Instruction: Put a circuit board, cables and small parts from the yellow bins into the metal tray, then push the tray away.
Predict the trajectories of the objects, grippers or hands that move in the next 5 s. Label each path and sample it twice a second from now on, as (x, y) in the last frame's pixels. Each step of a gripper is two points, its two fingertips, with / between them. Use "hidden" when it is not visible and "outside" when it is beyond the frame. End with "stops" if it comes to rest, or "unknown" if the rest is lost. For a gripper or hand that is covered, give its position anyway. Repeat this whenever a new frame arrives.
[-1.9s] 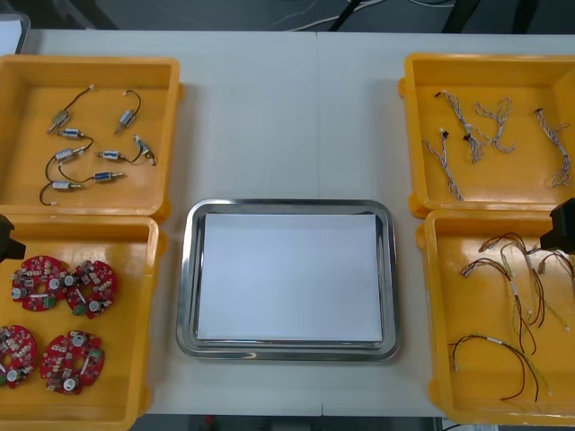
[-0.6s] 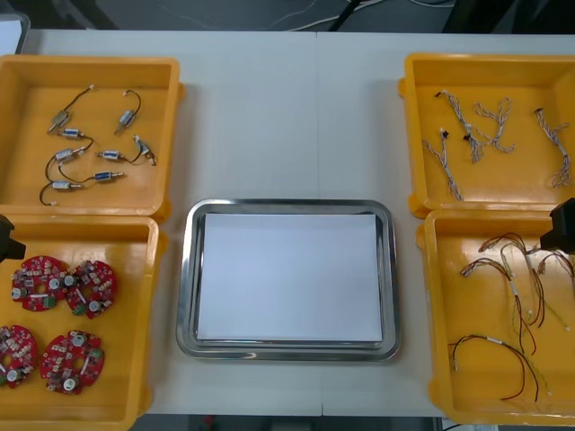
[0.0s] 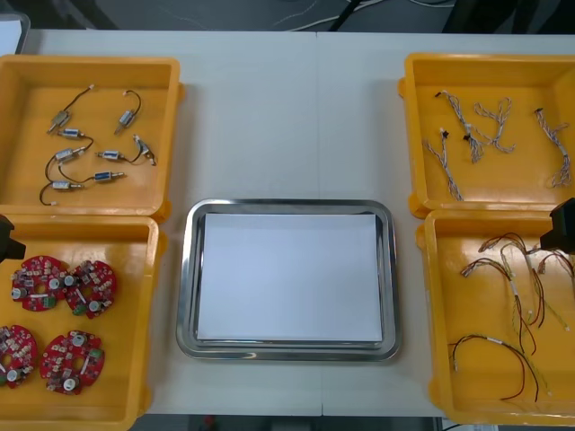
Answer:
right gripper: (552, 241)/(573, 239) (552, 241)/(573, 239) (552, 241)/(573, 239) (552, 247)/(573, 245) (552, 257)/(573, 255) (552, 267)/(573, 265) (534, 274)/(564, 271) (510, 283)/(541, 280) (501, 287)/(530, 285) (502, 288)/(527, 286) (512, 287)/(517, 286)

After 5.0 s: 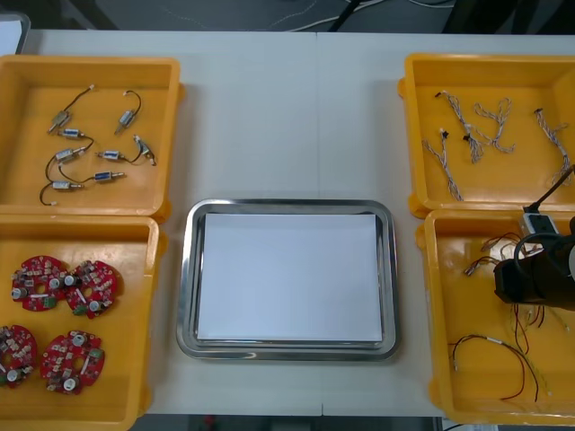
red, black and yellow cable: (508, 293) (516, 292) (551, 285) (558, 258) (539, 266) (521, 276) (503, 285) stops
right gripper: (512, 287)/(517, 286) (523, 286)/(527, 285) (559, 282)/(563, 280) outside (560, 262)/(564, 259) (540, 273)/(545, 270) (521, 283)/(526, 281) stops

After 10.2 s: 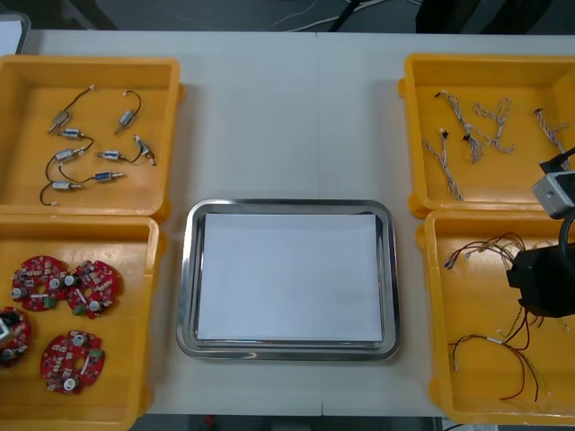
round red circuit board: (1, 336) (3, 335) (0, 309) (20, 267) (62, 242) (129, 238) (172, 239) (198, 258) (217, 274) (223, 284) hidden
left gripper: outside outside outside outside (35, 251)/(54, 257) (105, 246)/(125, 249) (149, 246)/(168, 249) (175, 263)/(194, 267) (193, 278)/(212, 282) (201, 288)/(220, 292) (206, 294)/(225, 297)

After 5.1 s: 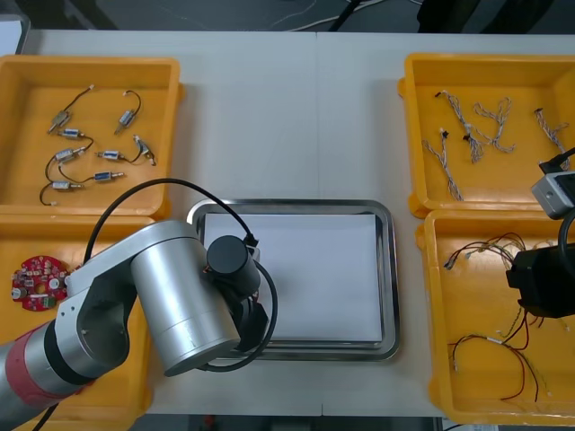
red, black and yellow cable: (504, 282) (504, 282) (504, 282) (504, 282) (504, 282) (504, 282) (467, 290) (430, 297) (393, 302) (355, 293) (334, 302)
left gripper: (207, 295)/(226, 298) (206, 295)/(227, 298) (202, 295)/(230, 298) (196, 289)/(229, 293) (189, 280)/(224, 285) (182, 271)/(218, 277) outside outside outside outside outside
right gripper: (522, 280)/(526, 277) (522, 280)/(526, 277) (522, 280)/(526, 277) (522, 280)/(526, 277) (522, 280)/(526, 277) (522, 280)/(526, 277) (479, 285)/(483, 282) (436, 290)/(440, 287) (393, 292)/(397, 289) (351, 280)/(355, 277) (329, 291)/(332, 287)

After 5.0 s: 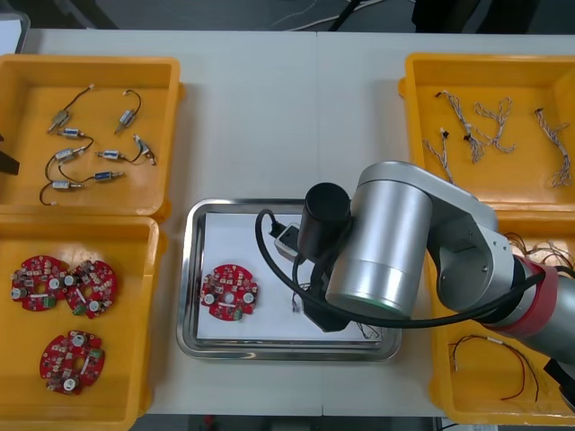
red, black and yellow cable: (334, 302) (329, 305) (325, 309) (324, 308) (330, 303) stops
left gripper: outside outside outside (25, 186)/(52, 172) (38, 191)/(65, 178) (40, 194)/(67, 181) (41, 194)/(68, 181) (42, 193)/(69, 181) (49, 192)/(72, 181) (54, 190)/(70, 183) (56, 189)/(67, 183)
right gripper: (329, 291)/(332, 287) (321, 298)/(330, 287) (314, 305)/(328, 287) (311, 304)/(330, 282) (316, 293)/(336, 269) (321, 281)/(342, 257) (353, 240)/(381, 221) (390, 206)/(424, 193) (450, 176)/(485, 171) (497, 152)/(533, 155) (516, 146)/(551, 153)

